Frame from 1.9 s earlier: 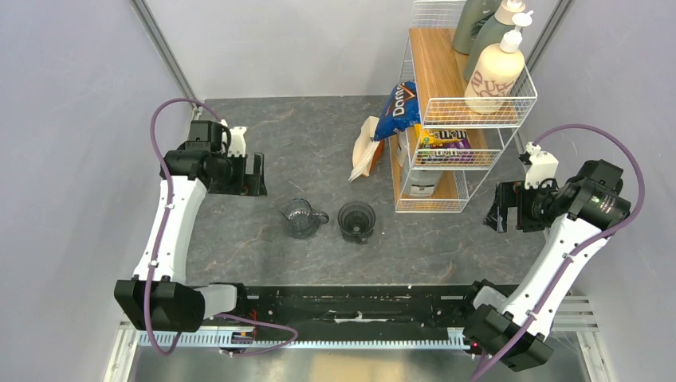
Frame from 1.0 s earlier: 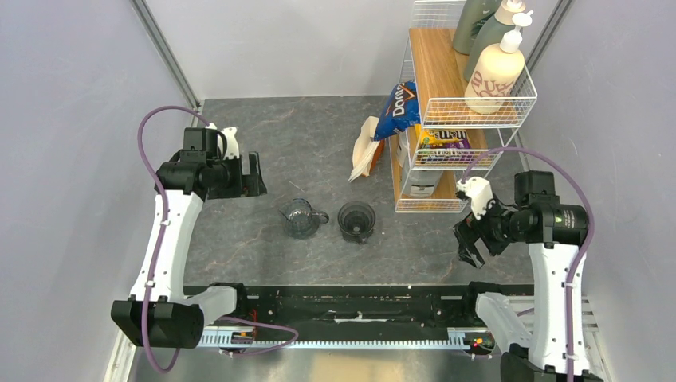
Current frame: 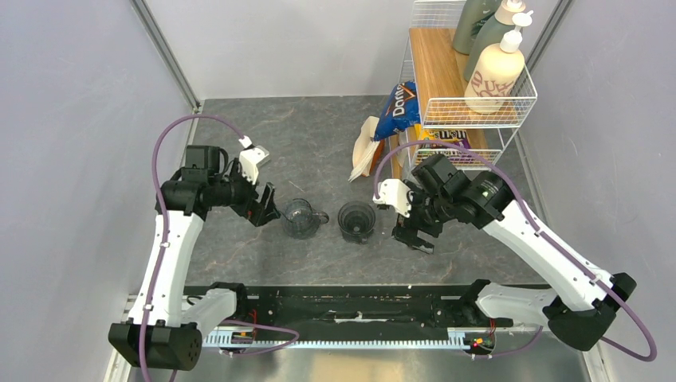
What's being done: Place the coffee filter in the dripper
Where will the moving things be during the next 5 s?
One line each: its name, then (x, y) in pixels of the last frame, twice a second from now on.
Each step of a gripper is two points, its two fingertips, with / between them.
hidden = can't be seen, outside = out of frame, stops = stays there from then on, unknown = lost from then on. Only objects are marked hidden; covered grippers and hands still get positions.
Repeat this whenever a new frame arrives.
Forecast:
glass carafe with handle: (302, 218) (302, 218) (302, 218) (304, 217) (307, 202) (310, 182) stops
dark translucent coffee dripper: (356, 221) (356, 221) (356, 221) (356, 221) (356, 221) (356, 221) (356, 221) (356, 221) (355, 220) (353, 217) (347, 204)
robot's left gripper: (259, 196)/(279, 214) (265, 212)/(280, 222) (273, 225)/(285, 240) (282, 220)/(296, 233) (284, 205)/(304, 211) (279, 185)/(300, 187) (285, 189)/(306, 193) (269, 186)/(291, 182) (260, 186)/(282, 179) (258, 189)/(280, 181) (256, 193)/(279, 186)
robot's right gripper: (409, 247)/(414, 215) (397, 242)/(405, 211) (387, 234)/(396, 205) (389, 232)/(399, 202) (389, 231)/(400, 201) (387, 231)/(398, 201) (384, 233)/(397, 206) (365, 246)/(387, 230) (359, 245)/(375, 236) (364, 237)/(368, 235) (367, 231)/(370, 229)

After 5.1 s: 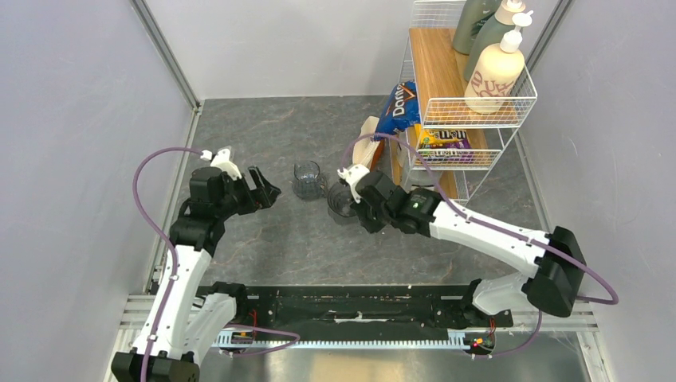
dark translucent coffee dripper: (345, 201) (309, 181) (305, 165) stops
robot's left gripper: (254, 195)/(278, 189) (235, 184)/(259, 172) (230, 175)/(251, 161) (230, 171)/(250, 156) (231, 171)/(251, 156) (231, 172)/(251, 156) (231, 172)/(251, 156) (232, 172)/(251, 156) (232, 171)/(251, 155) (232, 171)/(251, 155) (232, 157)/(251, 147)
robot's right gripper: (362, 222)/(365, 219) (332, 197)/(334, 194) (325, 174)/(327, 172) (323, 174)/(325, 172) (324, 176)/(326, 174) (325, 175)/(327, 173) (324, 176)/(326, 174) (324, 176)/(326, 173) (322, 177)/(324, 174) (315, 186)/(329, 167) (318, 172)/(335, 151)

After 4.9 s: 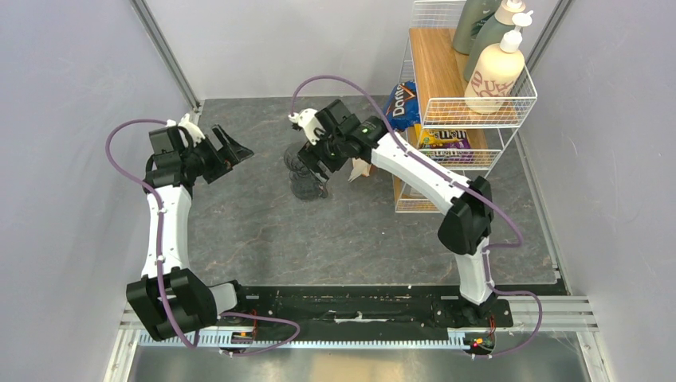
white paper coffee filter: (363, 148) (363, 148) (363, 148) (363, 148) (363, 148) (363, 148) (363, 148) (363, 148) (356, 131) (322, 110) (294, 100)
robot's left gripper: (232, 166)/(251, 152) (267, 131)/(283, 132) (331, 141)/(340, 145) (353, 151)/(358, 155) (356, 152)/(361, 157) (359, 153)/(364, 158) (361, 151)/(365, 156) (361, 152)/(364, 155) (360, 142)/(360, 142) (308, 97)/(308, 97) (292, 104)/(292, 104)
robot's right gripper: (316, 178)/(332, 157) (328, 168)/(342, 138) (336, 138)/(356, 98) (341, 133)/(364, 92) (340, 134)/(363, 94) (341, 134)/(365, 94) (341, 134)/(365, 95) (340, 133)/(364, 95) (342, 137)/(365, 100) (334, 129)/(362, 96) (296, 128)/(324, 103)

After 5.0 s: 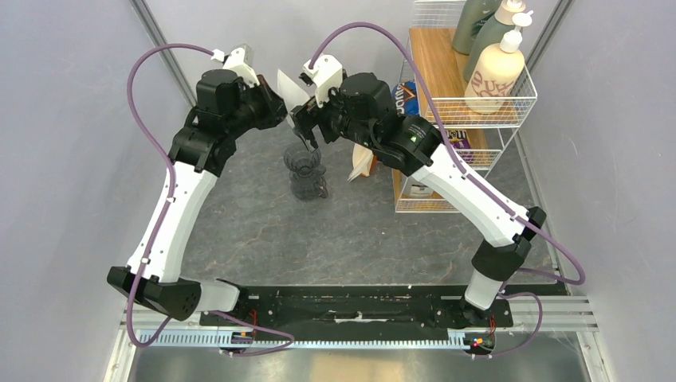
white paper coffee filter: (294, 101) (299, 107) (301, 108) (301, 110) (303, 112) (302, 113) (303, 113) (305, 113) (307, 118) stops
robot's left gripper: (292, 105)/(292, 105) (299, 110)/(299, 110) (302, 111)/(302, 111) (302, 112)/(302, 112) (303, 115)/(303, 115) (302, 115)/(302, 115) (303, 115)/(303, 115) (296, 123)/(307, 116) (290, 117)/(299, 112) (297, 120)/(297, 120) (298, 119)/(298, 119)
robot's right gripper: (296, 127)/(323, 103) (298, 120)/(324, 98) (297, 120)/(323, 98) (300, 120)/(323, 99) (307, 110)/(328, 93) (311, 109)/(329, 94) (319, 109)/(323, 105) (316, 111)/(316, 111) (314, 116)/(314, 116) (318, 109)/(323, 104) (317, 118)/(333, 106)

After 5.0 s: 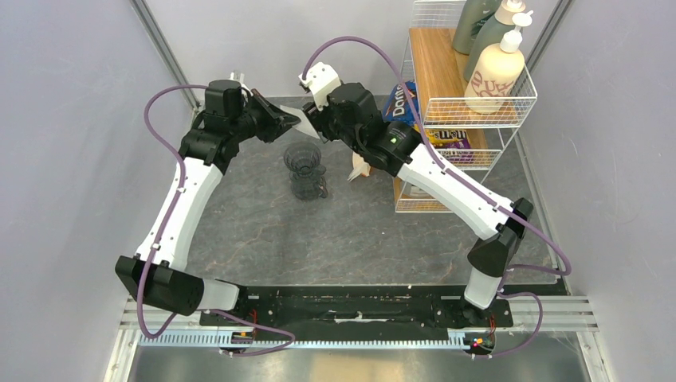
robot's left gripper: (298, 119)/(298, 119) (300, 116)/(300, 116) (302, 117)/(302, 117) (305, 117)/(305, 117) (308, 130)/(308, 130) (264, 128)/(286, 124) (269, 108)/(292, 121) (276, 113)/(295, 123) (279, 116)/(298, 124) (293, 123)/(300, 126) (277, 124)/(298, 129)
robot's right gripper: (317, 119)/(334, 106) (316, 122)/(338, 105) (321, 122)/(341, 105) (331, 113)/(332, 112) (326, 108)/(326, 108) (330, 112)/(330, 112) (327, 119)/(327, 119) (320, 122)/(320, 122) (316, 122)/(316, 122) (314, 119)/(314, 119) (313, 117)/(313, 117)

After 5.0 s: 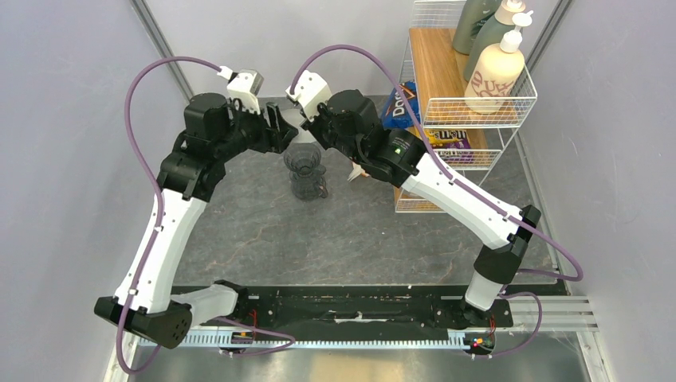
robot's left gripper: (275, 124)/(297, 129) (280, 120)/(292, 121) (295, 122)/(295, 122) (284, 121)/(294, 121) (289, 122)/(289, 122) (285, 117)/(285, 117) (289, 110)/(289, 110) (289, 108)/(289, 108) (292, 106)/(292, 106) (294, 108)/(294, 108) (288, 123)/(298, 118)
robot's right gripper: (313, 117)/(313, 117) (314, 118)/(314, 118) (313, 116)/(313, 116) (312, 115)/(312, 115) (309, 117)/(309, 117) (309, 116)/(336, 103) (305, 116)/(328, 106) (306, 113)/(330, 105) (310, 106)/(320, 102) (311, 105)/(311, 105) (316, 102)/(316, 102)

